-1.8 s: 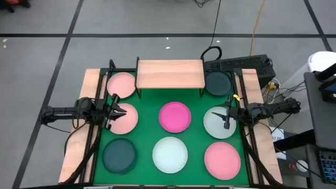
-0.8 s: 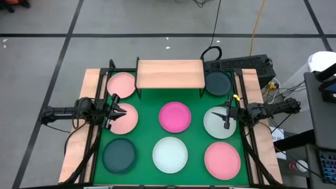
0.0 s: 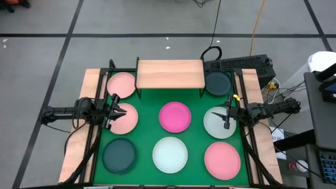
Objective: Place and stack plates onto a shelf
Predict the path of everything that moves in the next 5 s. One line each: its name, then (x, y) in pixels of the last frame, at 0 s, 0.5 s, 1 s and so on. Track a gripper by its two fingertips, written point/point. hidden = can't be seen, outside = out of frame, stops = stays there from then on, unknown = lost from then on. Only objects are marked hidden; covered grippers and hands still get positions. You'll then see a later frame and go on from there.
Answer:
robot's right gripper: (212, 112)/(213, 107) (212, 112)/(213, 107) (212, 112)/(213, 107) (212, 112)/(213, 107) (213, 112)/(213, 107) (215, 108)/(215, 103) (208, 109)/(209, 103) (209, 97)/(212, 93) (208, 101)/(211, 96) (212, 97)/(215, 93) (215, 96)/(217, 92)

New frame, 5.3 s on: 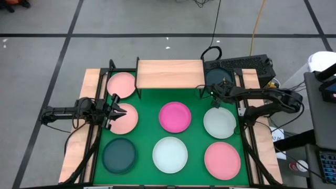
dark teal plate: (218, 80) (221, 81) (221, 76) (209, 64) (193, 62) (187, 69) (188, 71) stops
robot's right gripper: (216, 94)/(219, 90) (214, 94)/(214, 94) (215, 85)/(215, 85) (207, 71)/(207, 71) (184, 80)/(184, 80) (184, 85)/(184, 85) (184, 86)/(184, 84) (179, 93)/(179, 90) (194, 105)/(195, 102) (201, 105)/(201, 102) (201, 104)/(202, 101)

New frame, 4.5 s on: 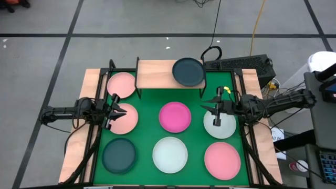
magenta plate: (175, 117) (175, 117) (175, 117) (175, 117) (175, 117) (175, 117) (175, 117) (175, 117) (175, 117) (175, 115) (174, 102)
robot's left gripper: (127, 113)/(126, 115) (121, 110)/(121, 112) (112, 103)/(111, 105) (136, 100)/(136, 102) (136, 117)/(137, 119) (150, 127)/(150, 129) (164, 124)/(163, 126) (164, 126)/(162, 130) (163, 125)/(162, 129) (164, 124)/(163, 127) (166, 124)/(166, 125)

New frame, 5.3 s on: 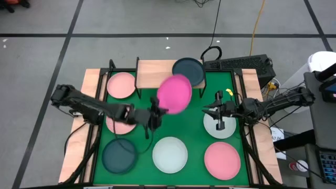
magenta plate: (174, 94) (181, 76) (187, 67) (189, 69) (188, 69) (188, 70) stops
robot's left gripper: (169, 108)/(169, 109) (175, 82)/(175, 82) (180, 80)/(180, 80) (179, 81)/(178, 81) (180, 81)/(179, 83) (181, 79)/(179, 82) (182, 74)/(180, 81) (169, 77)/(168, 85) (158, 99)/(157, 107) (148, 105)/(147, 113) (148, 104)/(147, 112)
robot's right gripper: (203, 110)/(203, 107) (210, 105)/(210, 102) (209, 106)/(209, 103) (212, 104)/(212, 101) (212, 104)/(212, 101) (211, 104)/(211, 101) (211, 105)/(211, 102) (209, 104)/(210, 101) (202, 104)/(202, 101) (197, 106)/(197, 103) (195, 123)/(195, 120)

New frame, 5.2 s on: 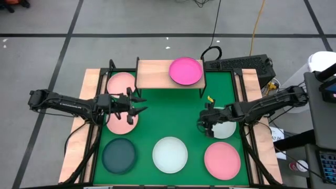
white plate: (219, 123) (219, 123) (219, 123) (219, 121) (209, 120) (193, 118) (183, 103) (188, 64) (184, 65) (185, 66) (186, 67)
robot's right gripper: (197, 124)/(197, 122) (205, 125)/(206, 123) (206, 131)/(206, 129) (208, 133)/(208, 131) (207, 134)/(207, 134) (197, 133)/(197, 133) (189, 120)/(189, 120) (187, 78)/(187, 78) (183, 81)/(183, 81) (182, 81)/(182, 79) (183, 81)/(184, 77)

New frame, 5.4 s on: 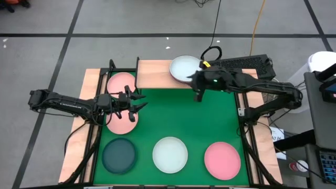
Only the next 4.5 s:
light pink plate: (121, 85) (121, 85) (121, 85) (121, 85) (121, 85) (121, 85) (121, 85) (114, 83) (112, 89) (115, 84)
robot's left gripper: (146, 97)/(148, 103) (145, 95)/(146, 102) (135, 99)/(138, 105) (121, 101)/(124, 106) (121, 97)/(124, 102) (125, 94)/(128, 99) (122, 96)/(126, 100) (123, 97)/(123, 97) (124, 96)/(124, 96) (127, 86)/(127, 86)
robot's right gripper: (186, 83)/(187, 78) (188, 107)/(187, 102) (195, 115)/(195, 110) (198, 117)/(197, 112) stops

